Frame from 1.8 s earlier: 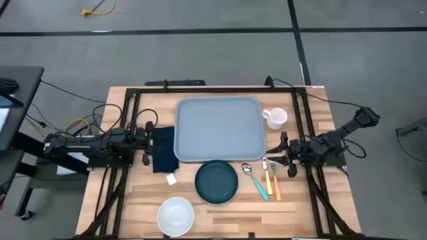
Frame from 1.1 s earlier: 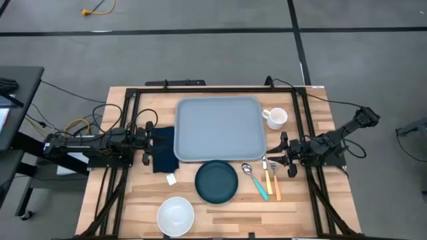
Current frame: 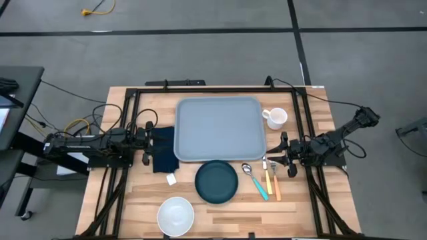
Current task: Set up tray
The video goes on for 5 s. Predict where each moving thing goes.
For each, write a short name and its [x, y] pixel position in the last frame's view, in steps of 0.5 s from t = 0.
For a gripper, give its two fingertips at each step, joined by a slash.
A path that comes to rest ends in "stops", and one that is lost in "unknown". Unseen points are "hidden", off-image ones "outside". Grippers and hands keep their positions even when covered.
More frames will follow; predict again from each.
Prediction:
robot's right gripper: [267, 158]/[266, 153] [267, 158]/[266, 153] [267, 158]/[266, 153] [266, 156]/[266, 150] [271, 152]/[270, 147] [278, 122]/[279, 118] [281, 108]/[284, 105] [281, 108]/[285, 105] [277, 118]/[279, 115] [275, 121]/[277, 117] [271, 126]/[274, 122]

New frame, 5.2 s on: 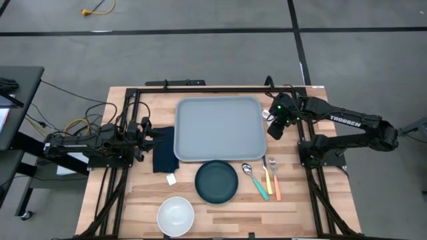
white mug: [276, 118] [276, 118] [276, 118] [276, 118] [276, 117] [276, 117] [265, 115] [227, 125] [208, 134] stops
robot's left gripper: [165, 134]/[164, 140] [165, 134]/[164, 140] [165, 134]/[164, 140] [165, 134]/[164, 140] [165, 134]/[164, 140] [165, 134]/[164, 140] [164, 131]/[164, 138] [173, 134]/[172, 140] [185, 133]/[185, 140] [196, 132]/[197, 139] [201, 131]/[201, 137]
robot's right gripper: [271, 127]/[274, 121] [270, 127]/[276, 119] [271, 127]/[276, 120] [271, 130]/[275, 123] [273, 127]/[276, 122] [277, 126]/[278, 126] [264, 122]/[264, 122] [231, 134]/[231, 134] [214, 142]/[214, 142] stops

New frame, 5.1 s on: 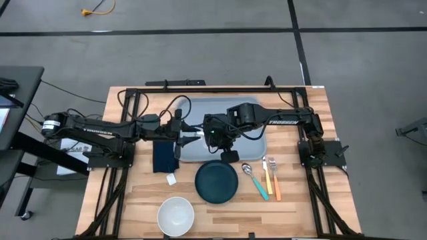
white mug: [207, 137] [207, 137] [207, 137] [207, 135] [206, 127] [199, 113] [191, 107] [190, 104] [189, 101] stops
robot's left gripper: [200, 131]/[201, 137] [200, 133]/[200, 135] [200, 133]/[200, 134] [199, 132]/[199, 134] [195, 125]/[195, 127] [188, 110]/[188, 112] [178, 103]/[178, 105] [179, 101]/[179, 102] stops
robot's right gripper: [217, 145]/[217, 145] [217, 145]/[216, 145] [216, 146]/[215, 143] [228, 135]/[228, 131] [244, 124]/[245, 121] [258, 131]/[260, 127] [251, 141]/[253, 138] [250, 151]/[252, 148] stops

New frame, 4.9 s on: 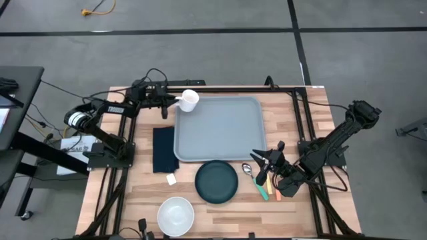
robot's left gripper: [178, 98]/[179, 99] [180, 98]/[181, 100] [180, 101]/[181, 104] [180, 100]/[181, 105] [175, 98]/[177, 104] [178, 117]/[178, 124] [175, 144]/[176, 151] [173, 173]/[171, 181] [172, 178]/[170, 185] stops
robot's right gripper: [250, 153]/[252, 150] [250, 153]/[252, 150] [250, 154]/[252, 151] [250, 154]/[252, 151] [250, 154]/[252, 151] [250, 154]/[252, 151] [250, 156]/[251, 153] [248, 158]/[250, 154] [234, 165]/[235, 162] [233, 172]/[234, 169] [233, 172]/[234, 169]

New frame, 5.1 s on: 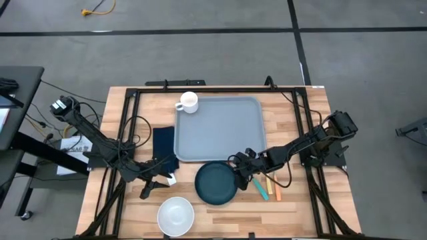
dark teal plate: [216, 183] [216, 183] [219, 186] [222, 190] [224, 190] [219, 171] [209, 142] [204, 139] stops
robot's right gripper: [233, 172]/[234, 169] [233, 172]/[234, 169] [233, 172]/[234, 169] [231, 174]/[232, 172] [231, 172]/[231, 172] [229, 152]/[229, 152] [219, 124]/[219, 124] [212, 122]/[212, 122] [215, 121]/[216, 121] [215, 120]/[217, 117] [213, 124]/[215, 120]

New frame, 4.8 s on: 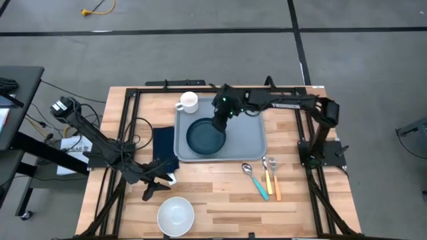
robot's left gripper: [173, 181]/[171, 189] [172, 183]/[170, 191] [167, 175]/[166, 183] [165, 179]/[164, 187] [168, 183]/[167, 191] [172, 187]/[170, 196] [175, 191]/[173, 199] [175, 193]/[173, 201] [175, 192]/[173, 200] [175, 193]/[173, 201] [176, 197]/[175, 201]
robot's right gripper: [213, 119]/[215, 115] [220, 136]/[222, 131] [241, 167]/[241, 160] [242, 181]/[242, 174] [241, 179]/[241, 173] [240, 181]/[240, 175] [239, 177]/[239, 171] stops

